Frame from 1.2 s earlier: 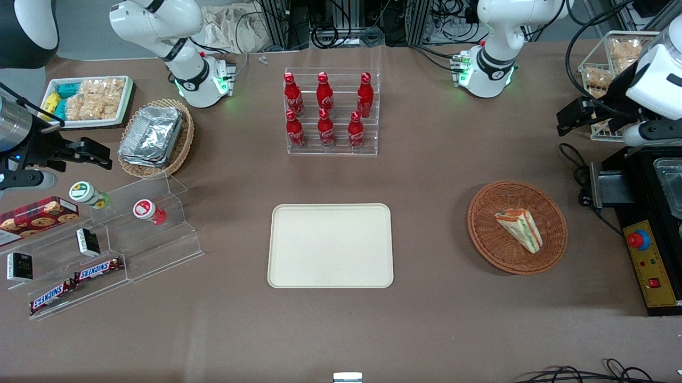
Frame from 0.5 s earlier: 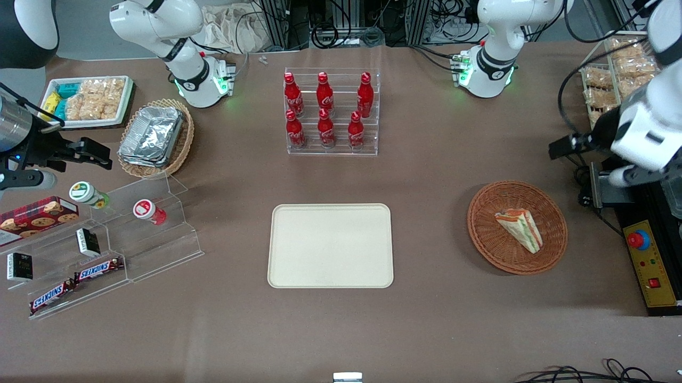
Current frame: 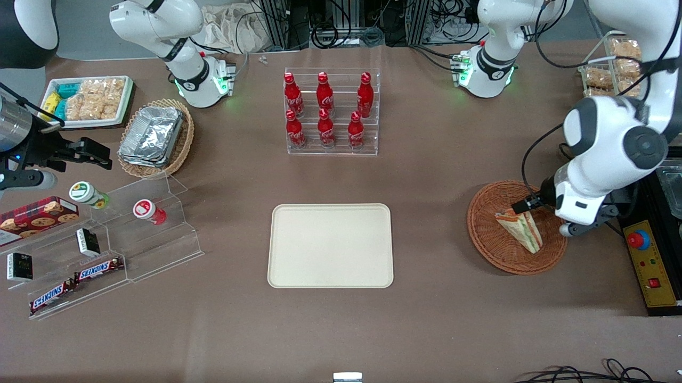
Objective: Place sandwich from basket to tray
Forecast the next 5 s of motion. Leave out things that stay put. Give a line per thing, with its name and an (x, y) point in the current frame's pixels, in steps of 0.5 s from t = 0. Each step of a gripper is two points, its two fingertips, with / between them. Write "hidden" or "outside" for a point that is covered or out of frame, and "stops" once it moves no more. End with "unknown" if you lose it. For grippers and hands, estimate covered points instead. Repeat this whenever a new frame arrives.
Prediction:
wrapped triangular sandwich: (520, 229) (521, 229) (522, 229) (524, 230) (522, 231) (483, 229) (400, 235) (383, 255) stops
gripper: (518, 215)/(545, 201) (519, 229)/(541, 214) (525, 235)/(546, 218) (515, 234)/(535, 218) (520, 235)/(528, 227) (470, 222)/(476, 220) (383, 218)/(389, 219) (374, 244)/(385, 246) (364, 244)/(393, 249) (417, 223)/(455, 223) (509, 156)/(553, 154)

